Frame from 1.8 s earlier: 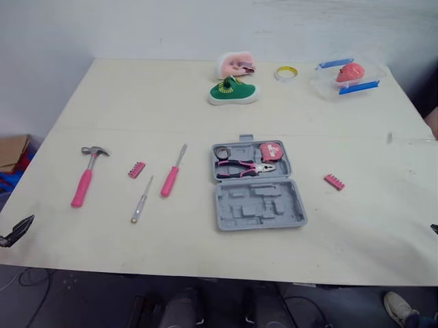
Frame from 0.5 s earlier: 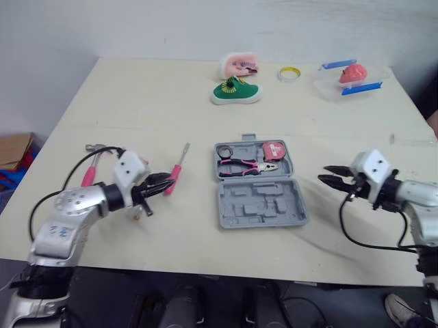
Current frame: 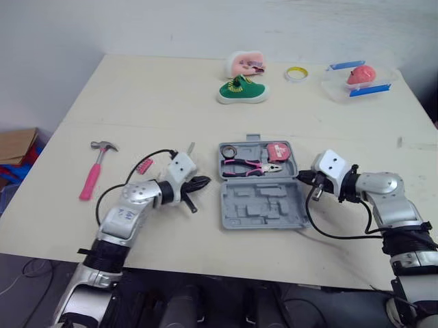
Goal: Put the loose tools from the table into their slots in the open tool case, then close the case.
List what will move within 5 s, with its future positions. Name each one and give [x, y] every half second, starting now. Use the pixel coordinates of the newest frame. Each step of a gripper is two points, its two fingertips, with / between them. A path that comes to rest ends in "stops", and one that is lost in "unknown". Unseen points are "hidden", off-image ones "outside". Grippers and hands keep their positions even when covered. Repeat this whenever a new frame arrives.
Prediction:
grey plastic tool case: [262, 184] [257, 188] [252, 201] [251, 210] stops
left gripper: [209, 178]/[211, 180] [217, 179]/[218, 180] [216, 190]/[217, 191] [214, 200]/[215, 201] [165, 204]/[168, 206] [82, 207]/[88, 212] [0, 210]/[8, 217] [25, 185]/[57, 199] [78, 165]/[109, 176] [79, 163]/[109, 165] [112, 179]/[139, 185]
right gripper: [296, 177]/[298, 172] [290, 184]/[293, 181] [286, 197]/[289, 195] [285, 206]/[287, 204] [320, 216]/[322, 209] [378, 232]/[380, 216] [436, 248]/[437, 222] [388, 226]/[416, 200] [349, 213]/[375, 182] [309, 206]/[332, 170] [305, 208]/[327, 172]

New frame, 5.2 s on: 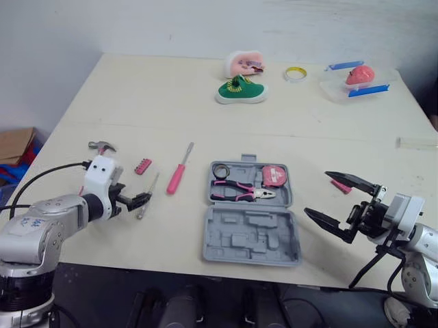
clear tester screwdriver: [148, 197] [153, 194] [153, 189] [156, 174] [227, 196] [245, 216] [246, 214] [246, 213] [250, 211] stops
pink-handled hammer: [94, 169] [101, 167] [106, 166] [104, 166] [99, 167] [98, 168] [99, 167] [101, 166] [102, 165] stops
pink bit holder: [143, 166] [149, 164] [153, 164] [151, 164] [148, 165] [146, 165] [148, 164] [149, 163] stops
left gripper: [125, 185]/[151, 193] [133, 191]/[159, 200] [148, 193]/[153, 195] [152, 176]/[157, 180] [220, 193]/[219, 201] [237, 213]/[240, 220] [238, 212]/[240, 218] [239, 211]/[241, 216] [249, 210]/[251, 215] [260, 194]/[259, 199] [258, 196]/[257, 201]
right gripper: [304, 209]/[325, 172] [299, 210]/[318, 174] [297, 214]/[315, 176] [297, 219]/[314, 181] [302, 216]/[321, 180] [299, 221]/[318, 186] [302, 227]/[320, 192] [304, 233]/[323, 198] [308, 242]/[325, 206] stops

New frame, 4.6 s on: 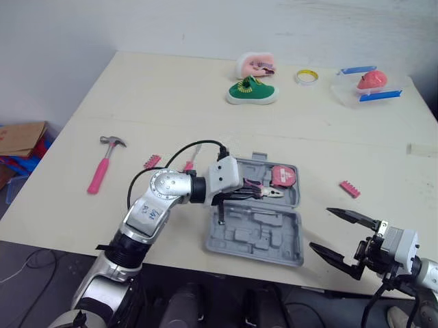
grey plastic tool case: [257, 210] [256, 210] [255, 210] [255, 211] [253, 210] [248, 208] [245, 208] stops
clear tester screwdriver: [250, 210] [250, 211] [249, 211] [248, 212] [246, 210] [240, 208] [237, 209] stops
pink-handled hammer: [105, 164] [104, 165] [104, 166] [106, 167] [105, 166] [97, 169] [92, 172] [88, 174] [86, 174] [87, 173] [97, 163]
pink bit holder: [152, 162] [151, 163] [151, 164] [153, 165] [152, 163] [146, 165] [142, 167] [138, 169] [136, 169] [137, 168] [139, 167]
left gripper: [261, 190]/[260, 195] [257, 198]/[257, 202] [253, 205]/[253, 209] [253, 209]/[253, 212] [235, 188]/[233, 193] [109, 164]/[132, 187] [56, 174]/[85, 188] [3, 184]/[38, 190] [51, 173]/[83, 175] [75, 173]/[98, 175] [91, 165]/[105, 169]
right gripper: [309, 243]/[326, 208] [309, 239]/[326, 205] [308, 235]/[326, 202] [307, 233]/[326, 200] [322, 232]/[341, 198] [370, 230]/[396, 198] [376, 229]/[404, 201] [381, 228]/[412, 203] [328, 205]/[354, 171] [294, 206]/[315, 167] [295, 210]/[314, 171]

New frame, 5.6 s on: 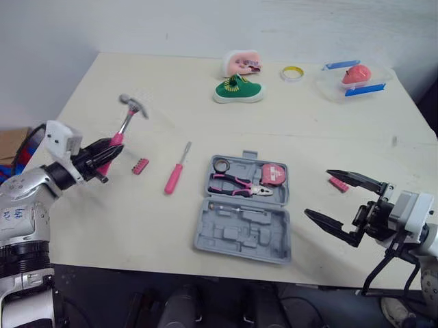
pink-handled hammer: [119, 135] [198, 177] [245, 220] [244, 220] [243, 220] [244, 221] [246, 221] [247, 223] [246, 225] stops
pink bit holder: [140, 166] [139, 167] [140, 167] [140, 166] [141, 166] [142, 165] [145, 165] [148, 168] [149, 173] [146, 173] [142, 171]
left gripper: [113, 139]/[125, 146] [191, 172]/[196, 186] [234, 211]/[236, 227] [238, 213]/[240, 225] [242, 214]/[245, 223] [246, 210]/[247, 217] [247, 212]/[246, 217] [248, 218]/[248, 221] [248, 221]/[247, 225] [225, 200]/[227, 219] [166, 182]/[176, 213]
right gripper: [305, 210]/[326, 171] [306, 214]/[326, 177] [310, 228]/[329, 191] [311, 231]/[331, 195] [311, 234]/[332, 199] [310, 233]/[332, 198] [308, 232]/[330, 197] [312, 239]/[333, 206] [317, 247]/[337, 214] [332, 247]/[354, 215] [362, 250]/[383, 218]

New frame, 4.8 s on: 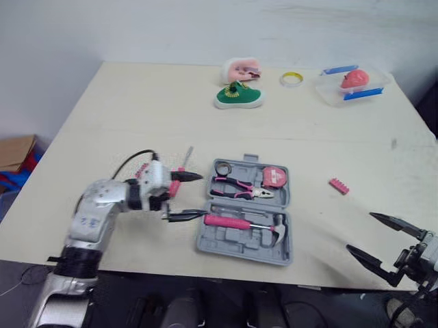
pink bit holder: [143, 171] [139, 172] [136, 173] [136, 172] [136, 172] [136, 172] [138, 171] [194, 194] [201, 211] [209, 229] [213, 229]
left gripper: [203, 177]/[207, 213] [110, 189]/[129, 213] [26, 199]/[60, 212] [84, 173]/[112, 183] [119, 170]/[143, 181] [124, 166]/[146, 176] [137, 169]/[144, 173] [194, 187]/[194, 201] [201, 207]/[201, 218] [207, 227]/[208, 234] [211, 228]/[212, 235]
right gripper: [346, 245]/[369, 213] [385, 256]/[405, 225] [417, 264]/[434, 233] [355, 229]/[380, 198] [306, 214]/[329, 178] [292, 215]/[311, 178] [291, 211]/[312, 174] [294, 229]/[309, 189] [297, 239]/[311, 200] [300, 250]/[313, 212] [302, 256]/[315, 218]

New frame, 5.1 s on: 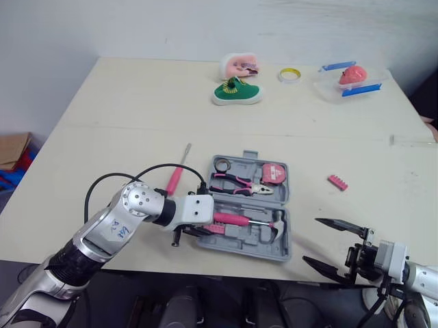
left gripper: [211, 227]/[213, 234] [229, 215]/[225, 245] [227, 209]/[225, 236] [221, 216]/[220, 230] [218, 223]/[217, 225] [198, 207]/[201, 218] [120, 189]/[137, 210] [79, 185]/[105, 204] [140, 150]/[160, 179] [198, 156]/[208, 195] [211, 165]/[220, 206]
right gripper: [302, 257]/[315, 219] [302, 258]/[315, 220] [302, 257]/[315, 219] [302, 253]/[315, 216] [301, 248]/[314, 212] [317, 240]/[335, 207] [368, 236]/[396, 209] [385, 229]/[416, 206] [337, 195]/[361, 178] [322, 191]/[341, 176] [322, 189]/[342, 174]

